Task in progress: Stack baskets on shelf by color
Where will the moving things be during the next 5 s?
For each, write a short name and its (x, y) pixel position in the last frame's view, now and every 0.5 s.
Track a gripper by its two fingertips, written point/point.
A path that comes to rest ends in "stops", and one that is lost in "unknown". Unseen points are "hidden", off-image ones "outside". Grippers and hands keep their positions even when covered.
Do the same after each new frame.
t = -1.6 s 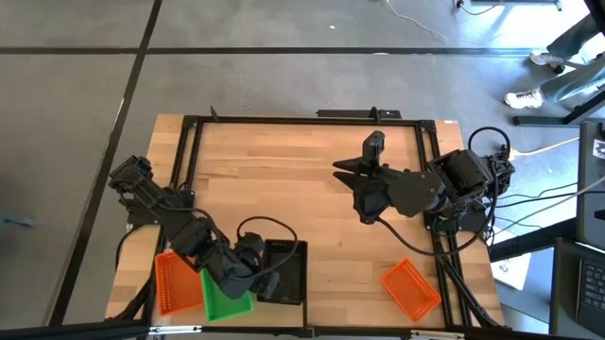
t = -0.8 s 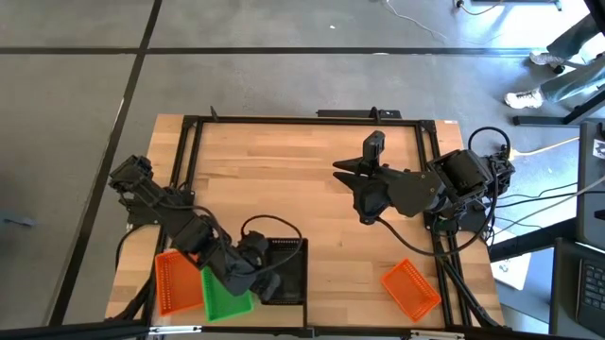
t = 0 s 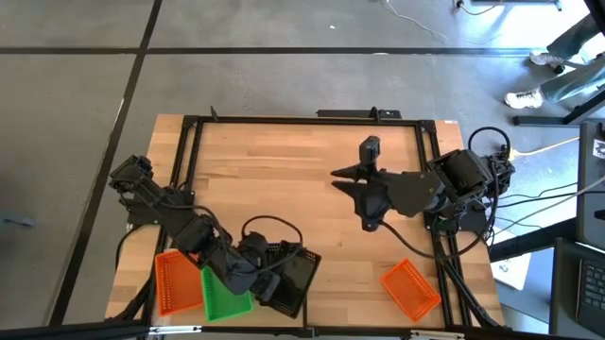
black plastic basket: (288, 279) (283, 274) stops
robot's left gripper: (266, 282)/(270, 284) (264, 284)/(268, 286) (261, 278)/(265, 281) (254, 244)/(258, 247) (251, 240)/(255, 243) (251, 240)/(255, 243) (250, 239)/(254, 243) (253, 217)/(256, 221) (249, 207)/(252, 210) (249, 206)/(252, 210) (248, 213)/(251, 217)
robot's right gripper: (332, 182)/(331, 173) (353, 233)/(347, 225) (347, 239)/(341, 232) (314, 252)/(308, 245) (302, 264)/(295, 258) (296, 255)/(290, 248) (318, 239)/(313, 231) (382, 250)/(377, 243) (400, 273)/(395, 267) (398, 271)/(394, 265) (389, 271)/(388, 268)

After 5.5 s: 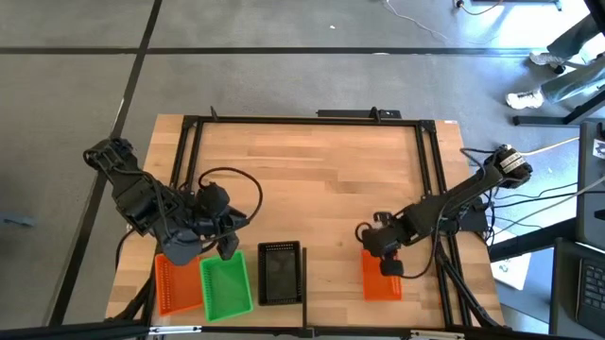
orange plastic basket: (382, 271) (346, 196) (314, 153) (310, 154) (308, 154) (308, 153) (308, 153) (309, 157) (293, 160) (254, 174) (213, 195)
robot's left gripper: (248, 217)/(250, 221) (253, 213)/(256, 218) (274, 189)/(277, 194) (287, 168)/(290, 173) (291, 161)/(294, 166) (293, 154)/(296, 159) (295, 155)/(295, 155) (293, 156)/(293, 156) (276, 149)/(276, 149) (235, 178)/(235, 178) (195, 187)/(195, 187)
robot's right gripper: (377, 253)/(377, 253) (360, 179)/(360, 179) (333, 136)/(333, 136) (327, 137)/(327, 137) (326, 137)/(326, 137) (326, 137)/(326, 137) (323, 140)/(324, 139) (320, 149)/(324, 142) (332, 161)/(338, 154) (337, 168)/(342, 161) (337, 167)/(342, 161)

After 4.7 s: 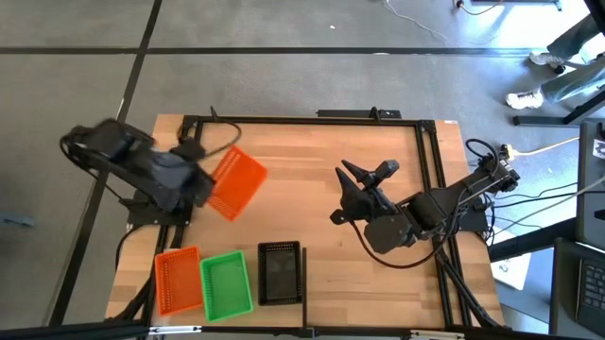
orange plastic basket: (234, 182) (199, 204) (165, 246) (165, 260) (166, 272) (175, 278) stops
robot's left gripper: (218, 182)/(218, 182) (188, 193)/(188, 193) (173, 220)/(173, 220) (181, 236)/(181, 236) (187, 253)/(187, 253) (194, 258)/(193, 258) (194, 258)/(189, 260) (185, 262)/(183, 263) (189, 261)/(187, 262) (190, 269)/(189, 270) (186, 268)/(186, 268)
robot's right gripper: (337, 168)/(342, 161) (336, 167)/(342, 161) (327, 177)/(332, 169) (327, 167)/(332, 159) (327, 166)/(332, 159) (327, 166)/(332, 159) (327, 166)/(332, 159) (327, 166)/(332, 159) (308, 212)/(309, 203) (308, 230)/(307, 220) (308, 230)/(307, 220)

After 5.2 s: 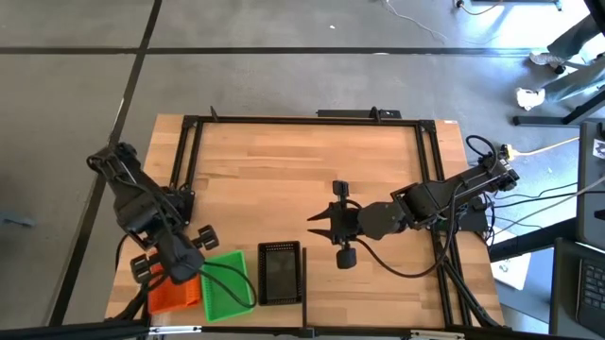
robot's left gripper: (186, 268)/(186, 268) (189, 266)/(189, 266) (184, 221)/(184, 221) (182, 193)/(182, 193) (190, 196)/(190, 196) (191, 202)/(191, 202) (191, 200)/(191, 200) (195, 212)/(195, 212) (205, 227)/(205, 227) (213, 236)/(213, 236) (214, 237)/(214, 237)
robot's right gripper: (308, 230)/(307, 220) (309, 236)/(308, 227) (317, 235)/(315, 225) (364, 208)/(362, 198) (398, 195)/(395, 186) (405, 200)/(402, 192) (413, 194)/(410, 187) (412, 193)/(410, 186) (401, 200)/(399, 193) (388, 209)/(386, 202) (384, 210)/(383, 203)

